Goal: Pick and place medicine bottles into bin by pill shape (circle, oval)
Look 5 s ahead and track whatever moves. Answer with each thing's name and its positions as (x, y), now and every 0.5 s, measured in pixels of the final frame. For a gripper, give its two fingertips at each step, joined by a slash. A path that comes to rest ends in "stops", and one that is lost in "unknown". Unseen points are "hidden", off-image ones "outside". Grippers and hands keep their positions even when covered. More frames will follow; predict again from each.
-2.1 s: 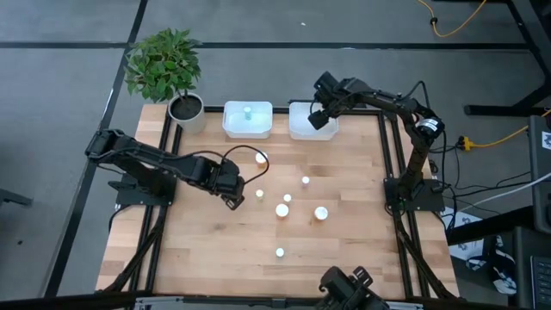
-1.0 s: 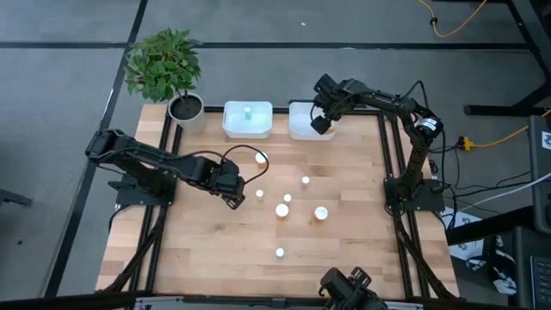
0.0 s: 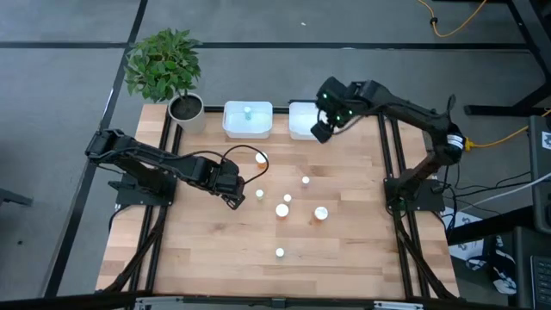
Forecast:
robot's right gripper: (320, 132)/(329, 124) (326, 176)/(334, 166) (327, 225)/(337, 217) (325, 233)/(337, 226) (318, 221)/(332, 214) (313, 215)/(328, 208) (316, 215)/(333, 210) (313, 216)/(329, 211) (312, 214)/(326, 205) (319, 221)/(321, 203) (318, 225)/(316, 207)

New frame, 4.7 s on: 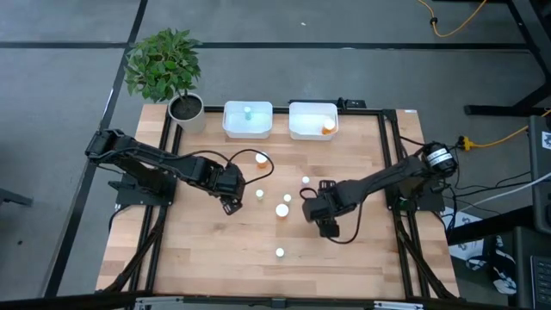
orange pill bottle with white cap: hidden hidden hidden hidden hidden (333, 181) (335, 176) (337, 170) stops
robot's right gripper: (322, 220)/(322, 202) (316, 226)/(313, 209) (313, 226)/(312, 211) (309, 223)/(312, 212) (312, 183)/(322, 174) (324, 182)/(333, 175) (330, 170)/(339, 166) (329, 164)/(339, 162) stops

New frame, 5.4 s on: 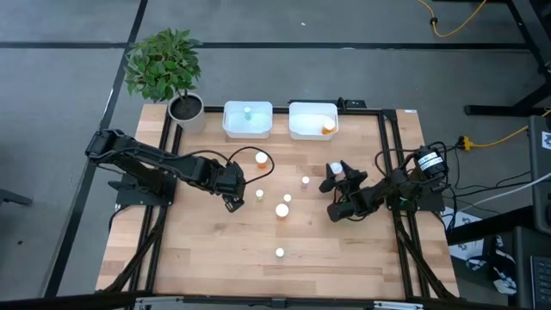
robot's right gripper: (327, 164)/(340, 161) (330, 157)/(344, 155) (328, 147)/(341, 143) (344, 155)/(360, 153) (333, 169)/(349, 165) (327, 170)/(344, 165) (327, 172)/(343, 167) (326, 173)/(342, 167) (328, 173)/(338, 169) (314, 129)/(324, 125) (311, 112)/(320, 108)

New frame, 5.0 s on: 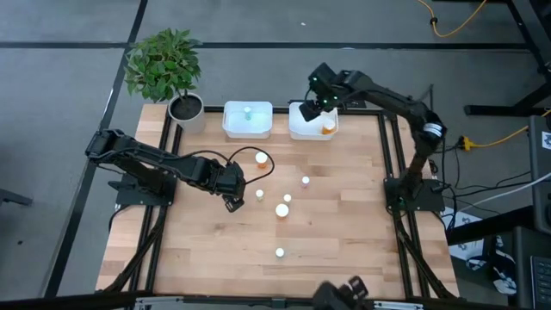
robot's left gripper: (232, 184)/(236, 190) (232, 181)/(237, 187) (232, 181)/(236, 188) (232, 181)/(236, 188) (232, 181)/(236, 188) (232, 182)/(237, 188) (233, 182)/(238, 188) (235, 182)/(240, 188) (236, 171)/(242, 176) (246, 171)/(251, 176) (255, 166)/(260, 171)
robot's right gripper: (311, 112)/(320, 108) (313, 120)/(322, 115) (314, 120)/(323, 115) (313, 120)/(324, 114) (312, 108)/(323, 102) (317, 131)/(326, 121) (335, 161)/(344, 150) (327, 175)/(335, 167) (325, 179)/(333, 171) stops

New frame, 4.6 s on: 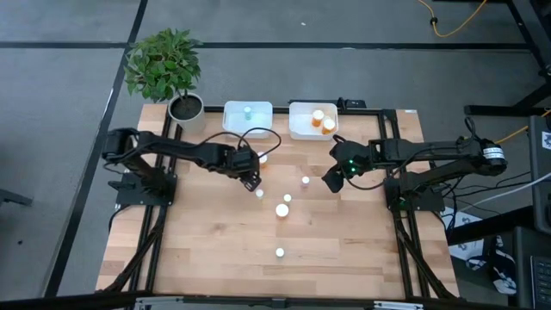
orange pill bottle with white cap: (262, 160) hidden hidden (269, 156) (271, 156) (278, 155) (287, 154) (295, 153) stops
robot's left gripper: (246, 169)/(251, 174) (255, 166)/(260, 171) (269, 165)/(274, 170) (262, 170)/(266, 176) (256, 154)/(261, 159) (268, 151)/(273, 156) (280, 152)/(285, 157) (287, 156)/(291, 162) (246, 155)/(252, 161) (215, 149)/(222, 154) (211, 153)/(218, 159)
robot's right gripper: (322, 179)/(331, 170) (322, 179)/(331, 170) (322, 179)/(331, 170) (322, 179)/(331, 170) (322, 179)/(331, 170) (322, 178)/(330, 170) (321, 178)/(329, 170) (322, 178)/(330, 170) (313, 170)/(321, 161) (310, 155)/(322, 147) (297, 153)/(310, 145)

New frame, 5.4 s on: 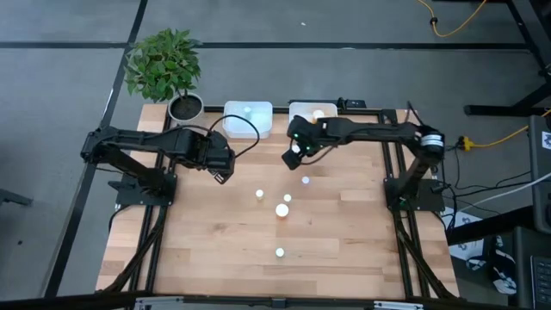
orange pill bottle with white cap: (295, 153) (295, 153) (295, 153) hidden hidden hidden hidden hidden (303, 121) hidden hidden
robot's right gripper: (289, 159)/(302, 150) (291, 159)/(304, 151) (289, 155)/(302, 146) (291, 156)/(303, 147) (294, 154)/(301, 147) (307, 129)/(315, 122) (299, 120)/(308, 114) (298, 119)/(307, 114) (299, 119)/(307, 114) (298, 118)/(307, 113) (300, 123)/(309, 118)

